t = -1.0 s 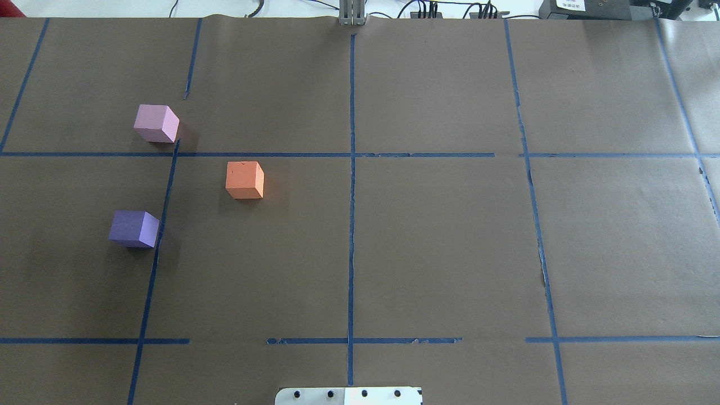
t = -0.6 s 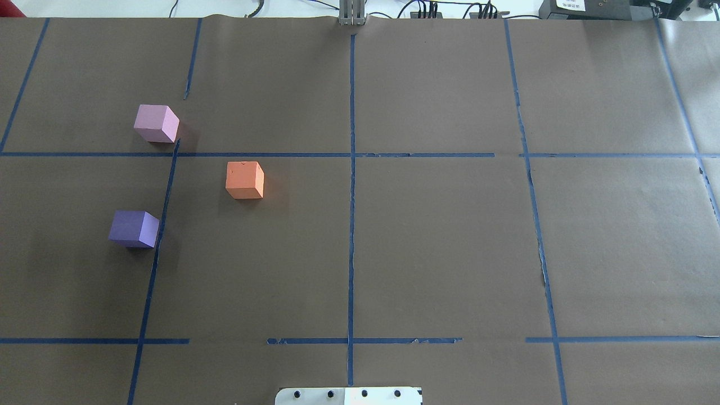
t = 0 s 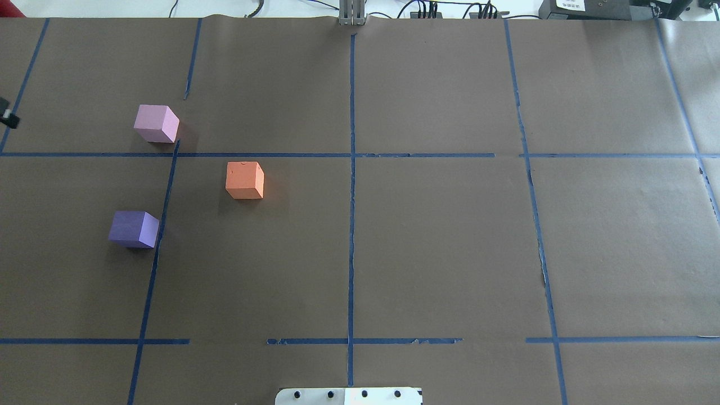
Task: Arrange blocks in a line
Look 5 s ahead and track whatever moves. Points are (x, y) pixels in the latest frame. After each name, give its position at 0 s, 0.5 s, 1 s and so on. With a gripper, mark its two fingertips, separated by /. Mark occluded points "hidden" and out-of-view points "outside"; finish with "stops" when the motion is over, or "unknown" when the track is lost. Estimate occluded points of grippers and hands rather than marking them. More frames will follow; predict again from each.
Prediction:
orange block: (245, 180) (245, 180) (245, 180) (245, 180) (239, 177) (230, 172) (221, 167) (147, 160) (128, 164) (135, 169) (143, 174)
robot's left gripper: outside/(9, 125) (128, 127)/(169, 131) (188, 152)/(227, 156) (219, 170)/(260, 167) (222, 178)/(262, 175) (227, 189)/(266, 188) (221, 178)/(246, 178) (136, 168)/(162, 169) (113, 173)/(139, 174) (125, 177)/(150, 177) (126, 179)/(156, 180)

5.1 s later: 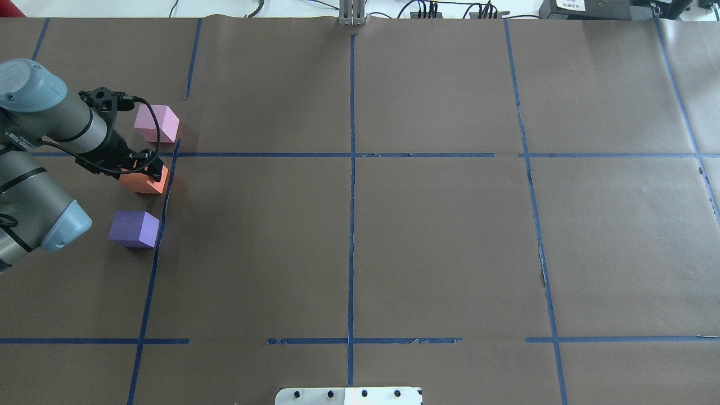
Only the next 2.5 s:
robot's left gripper: (124, 178)/(157, 179) (93, 147)/(134, 146) (84, 142)/(126, 141) (93, 139)/(135, 138) (43, 138)/(84, 140) outside

